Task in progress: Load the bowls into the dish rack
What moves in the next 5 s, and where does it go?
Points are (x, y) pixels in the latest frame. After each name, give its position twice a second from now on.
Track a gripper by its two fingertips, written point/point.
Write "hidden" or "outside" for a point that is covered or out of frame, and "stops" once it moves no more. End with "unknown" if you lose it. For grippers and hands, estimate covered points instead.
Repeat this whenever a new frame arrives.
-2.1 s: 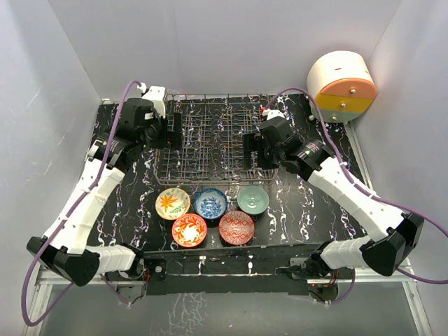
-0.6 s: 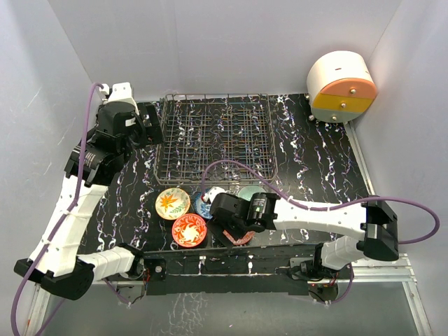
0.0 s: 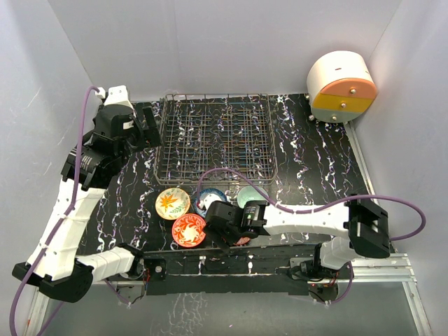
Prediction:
blue zigzag bowl with red patterned inside: (237, 228) (237, 228) (236, 229) (232, 234) (232, 234) hidden hidden (232, 232) (230, 228) (220, 198) (216, 147)
robot's left gripper: (128, 137)/(158, 131) (128, 137)/(157, 131) (123, 141)/(152, 135) (121, 138)/(151, 132) (121, 140)/(151, 134) (122, 145)/(151, 139) (121, 151)/(150, 145) (121, 152)/(150, 145) (121, 153)/(150, 146) (115, 144)/(145, 136) (111, 140)/(142, 133)
robot's right gripper: (222, 244)/(234, 229) (223, 240)/(227, 235) (225, 239)/(227, 238) (200, 203)/(201, 202) (218, 225)/(232, 211) (223, 253)/(236, 236) (218, 256)/(228, 240) (225, 245)/(228, 241) (217, 244)/(218, 242) (208, 190)/(209, 189) (210, 133)/(211, 133)

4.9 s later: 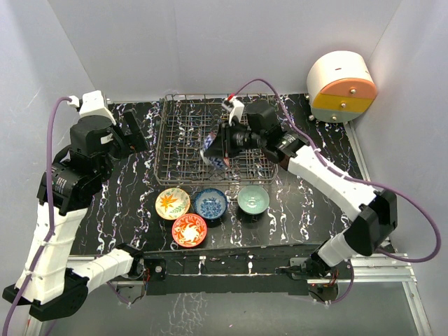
blue zigzag bowl with red patterned inside: (216, 150) (217, 137) (214, 117) (174, 145) (178, 152) (179, 159) (178, 165) (185, 165) (193, 165) (206, 170) (211, 172)
robot's left gripper: (113, 140)/(143, 132) (108, 140)/(139, 133) (107, 139)/(139, 133) (111, 133)/(142, 129) (110, 133)/(141, 129) (109, 133)/(141, 129) (108, 133)/(140, 128) (108, 133)/(140, 128) (111, 130)/(142, 126) (113, 129)/(145, 126) (115, 129)/(146, 126)
robot's right gripper: (205, 153)/(206, 152) (211, 134)/(211, 134) (209, 109)/(209, 110) (173, 133)/(173, 134) (175, 142)/(175, 143) (172, 149)/(173, 150) (173, 156)/(173, 157) (182, 154)/(183, 157) (184, 148)/(194, 157) (191, 149)/(207, 153) (191, 150)/(211, 148)

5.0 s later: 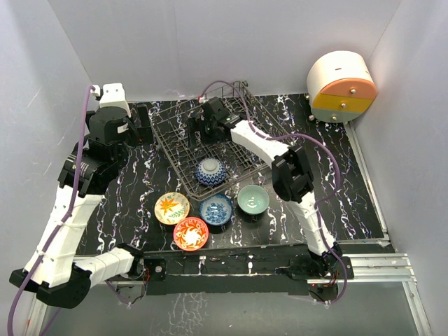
pale green bowl: (253, 200) (253, 200) (253, 200) (253, 200) (254, 200) (241, 171) (211, 137) (186, 140) (184, 144) (181, 151) (187, 153)
robot's left gripper: (115, 129)/(147, 126) (118, 126)/(149, 123) (127, 125)/(157, 122) (124, 126)/(154, 122) (123, 127)/(153, 123) (122, 126)/(153, 123) (116, 122)/(147, 118) (100, 126)/(133, 120) (97, 128)/(130, 122) (100, 127)/(133, 121) (100, 126)/(133, 121)
robot's right gripper: (190, 145)/(210, 142) (224, 155)/(247, 146) (245, 216)/(262, 204) (239, 215)/(249, 208) (244, 207)/(246, 206) (233, 189)/(234, 188) (205, 128)/(206, 128) (185, 133)/(185, 133) (183, 135)/(184, 136) (181, 143)/(181, 144) (186, 144)/(187, 146)

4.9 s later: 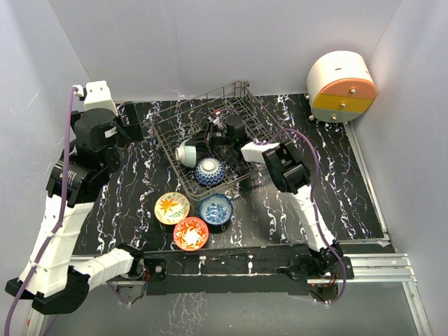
pale green bowl: (186, 153) (193, 154) (193, 152) (195, 150) stops
robot's left gripper: (100, 126)/(133, 121) (103, 125)/(135, 120) (105, 125)/(138, 120) (106, 125)/(138, 121) (109, 123)/(141, 120) (112, 119)/(144, 116) (105, 112)/(138, 107) (103, 117)/(135, 109) (100, 123)/(132, 115) (98, 125)/(130, 116) (99, 129)/(131, 120)
robot's right gripper: (185, 144)/(186, 146) (193, 141)/(196, 145) (195, 137)/(200, 140) (194, 135)/(203, 140) (194, 135)/(210, 140) (204, 124)/(225, 121) (207, 193)/(225, 176) (215, 226)/(225, 205) (209, 228)/(215, 213) (185, 236)/(190, 219) (181, 258)/(184, 243)

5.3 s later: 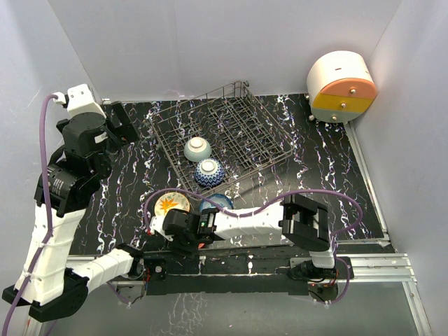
orange and white floral bowl: (190, 234) hidden hidden (179, 147) (175, 119) (179, 117) (178, 124) (179, 126) (182, 126) (181, 125) (177, 121)
robot's left gripper: (98, 131)/(130, 121) (98, 132)/(130, 122) (96, 128)/(128, 118) (88, 125)/(121, 114) (91, 124)/(123, 114) (99, 119)/(132, 112) (102, 117)/(134, 110) (102, 114)/(135, 108) stops
robot's right gripper: (183, 253)/(185, 244) (183, 245)/(184, 244) (177, 241)/(178, 240) (175, 134)/(176, 133) (169, 120)/(170, 120) (178, 106)/(178, 106) (176, 115)/(176, 116) (178, 116)/(178, 118) (182, 114)/(182, 115) (187, 115)/(187, 116) (185, 109)/(185, 110)

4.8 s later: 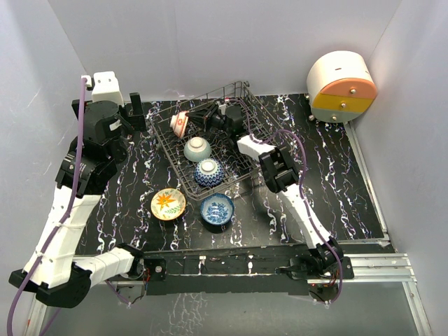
orange and white floral bowl: (180, 124) (173, 117) (168, 125) (172, 127) (176, 129) (181, 130) stops
robot's left gripper: (102, 114)/(135, 110) (101, 114)/(135, 110) (99, 116)/(133, 113) (100, 117)/(134, 115) (99, 118)/(133, 117) (99, 117)/(134, 117) (100, 117)/(134, 117) (103, 117)/(137, 117) (154, 128)/(179, 128) (173, 130)/(191, 125) (173, 124)/(190, 118)
robot's right gripper: (186, 113)/(186, 114) (179, 108)/(179, 109) (175, 115)/(175, 116) (180, 119)/(180, 119) (186, 120)/(186, 122) (192, 123)/(194, 127) (190, 114)/(201, 128) (195, 118)/(211, 127) (209, 102)/(231, 104) (252, 119)/(276, 120) (256, 131)/(279, 132)

